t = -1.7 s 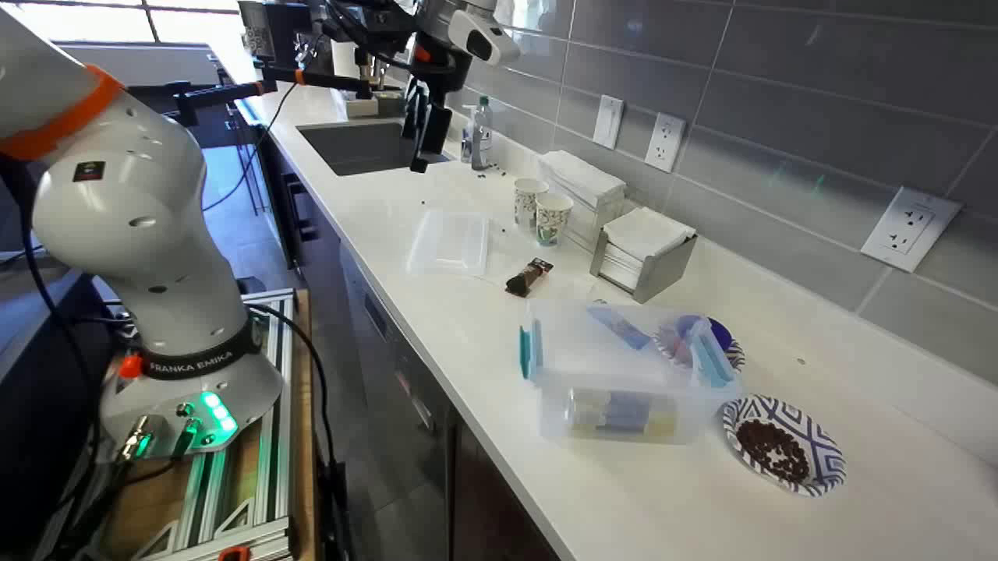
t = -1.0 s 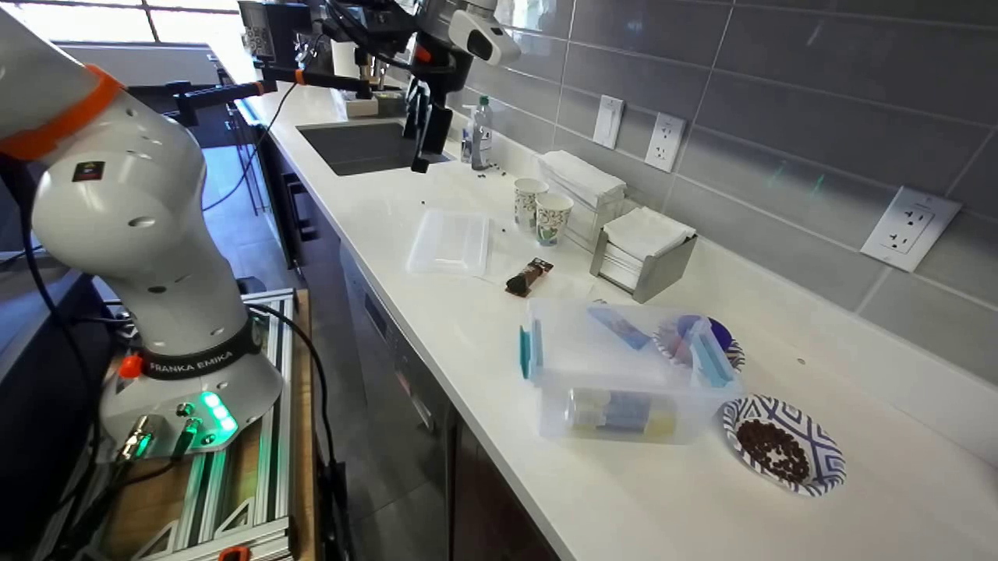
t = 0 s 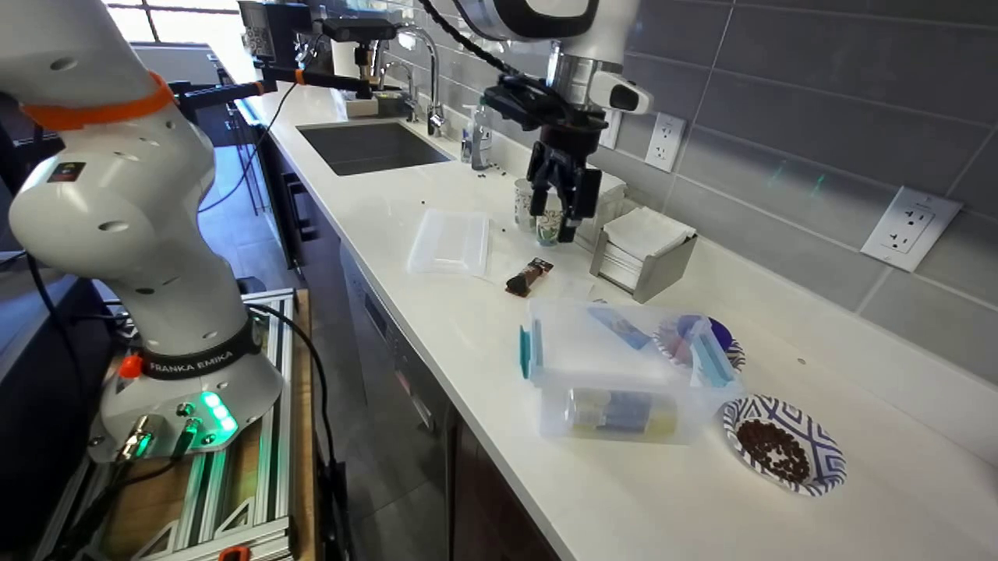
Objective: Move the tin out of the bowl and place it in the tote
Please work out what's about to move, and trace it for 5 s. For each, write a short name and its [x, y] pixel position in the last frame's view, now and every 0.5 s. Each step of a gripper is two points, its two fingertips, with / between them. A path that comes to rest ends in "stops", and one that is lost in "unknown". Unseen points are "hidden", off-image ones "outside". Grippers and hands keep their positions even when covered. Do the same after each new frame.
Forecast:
gripper: [563, 241]/[536, 217] [623, 269]/[584, 242] [626, 268]/[587, 241] [631, 266]/[591, 241] [678, 283]/[629, 258] [738, 300]/[681, 279] [747, 320]/[693, 299] [736, 328]/[686, 303] [734, 339]/[684, 313] stops

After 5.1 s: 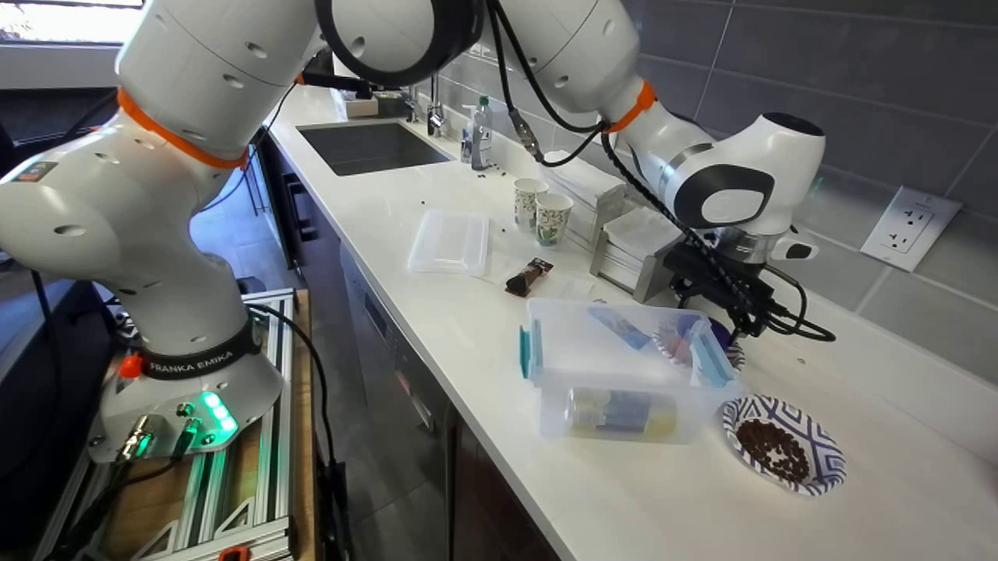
orange tin with blue lid: [697, 344] [700, 345] [703, 346] [704, 346] [702, 347] [699, 350] [696, 352] [696, 352] [700, 345] [708, 328] [715, 307]
gripper: [729, 343]/[681, 315] [731, 343]/[683, 316] [740, 342]/[690, 318] [738, 345]/[687, 323] [735, 347]/[684, 325] [725, 358]/[676, 334] [722, 362]/[673, 338] [722, 362]/[673, 338] [728, 355]/[678, 331] [737, 343]/[686, 320] [743, 333]/[692, 312]

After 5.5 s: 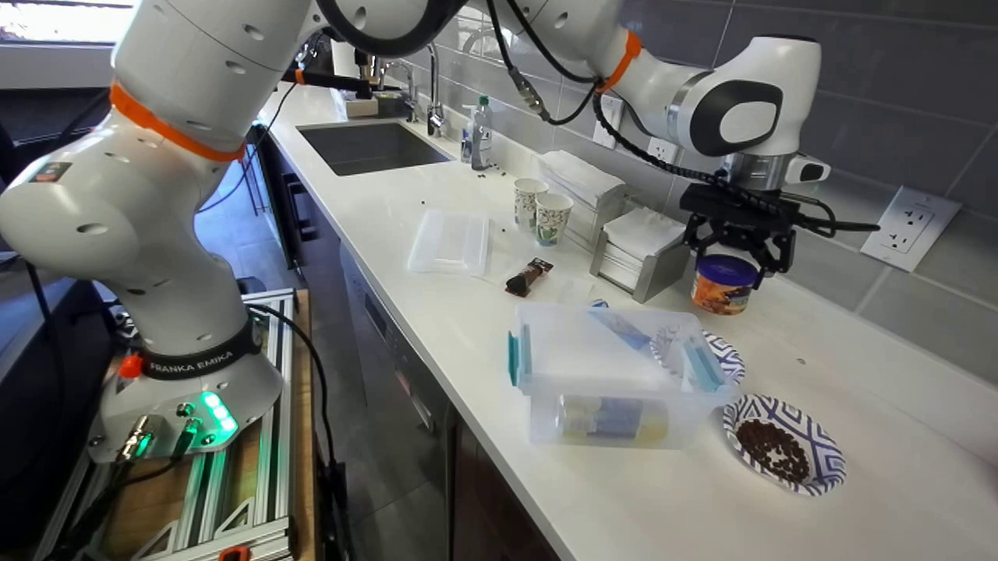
orange tin with blue lid: [724, 284] [712, 262] [681, 247] [658, 249] [643, 289] [642, 331] [641, 351] [639, 361] stops
gripper: [754, 290]/[701, 274] [743, 266]/[692, 252] [711, 252]/[664, 235] [690, 258]/[650, 235] [672, 303]/[639, 271] [669, 349]/[639, 312] [669, 368]/[639, 330] [666, 380]/[636, 340] stops

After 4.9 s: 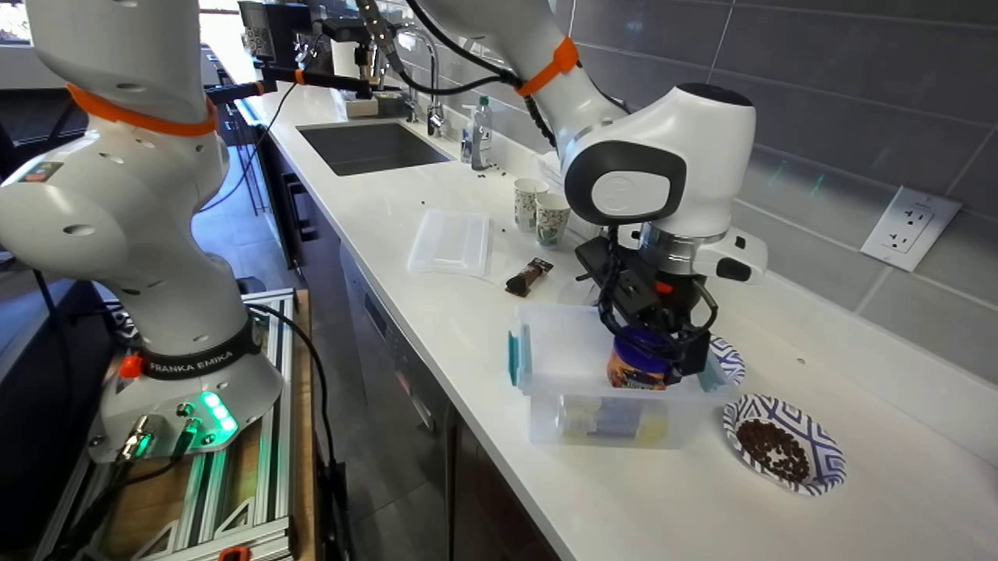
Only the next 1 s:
gripper: [669, 381]/[635, 338] [672, 379]/[637, 336] [676, 344]/[639, 305]

